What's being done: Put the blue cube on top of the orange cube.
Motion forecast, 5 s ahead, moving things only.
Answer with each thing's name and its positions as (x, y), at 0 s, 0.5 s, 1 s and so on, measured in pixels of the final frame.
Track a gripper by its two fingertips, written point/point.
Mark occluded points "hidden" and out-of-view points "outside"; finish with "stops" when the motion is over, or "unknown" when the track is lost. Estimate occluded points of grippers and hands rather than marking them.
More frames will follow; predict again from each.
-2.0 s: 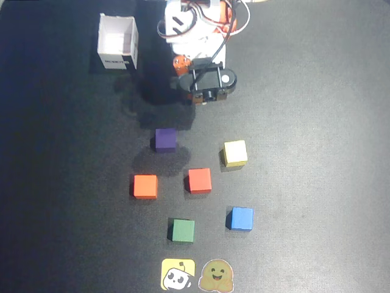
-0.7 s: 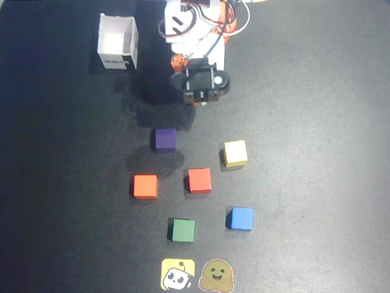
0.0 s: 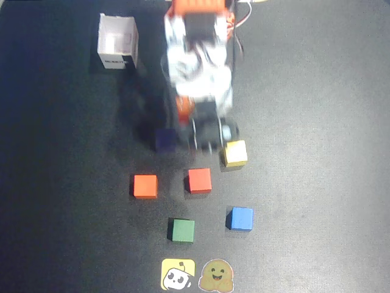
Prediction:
blue cube: (242, 219) (242, 219) hidden (242, 219) (242, 219) (242, 219) (235, 217) (200, 198) (152, 170) (142, 165) (140, 171)
gripper: (208, 132)/(196, 132) (229, 177)/(213, 177) (254, 204)/(238, 204) (259, 210)/(238, 210) (258, 216)/(238, 216) (257, 221)/(244, 220) (246, 217)/(234, 215) (213, 197)/(199, 196) (167, 168)/(154, 165) (155, 162)/(142, 159) (153, 167)/(141, 163)

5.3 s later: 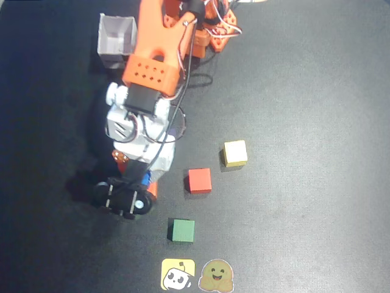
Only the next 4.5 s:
gripper: (150, 181)/(138, 176) (151, 186)/(139, 182) (153, 184)/(141, 180) (153, 185)/(140, 181) (153, 187)/(133, 180) (153, 183)/(133, 176) (172, 157)/(163, 155) (192, 129)/(192, 129) (197, 115)/(197, 115) (200, 103)/(199, 103)

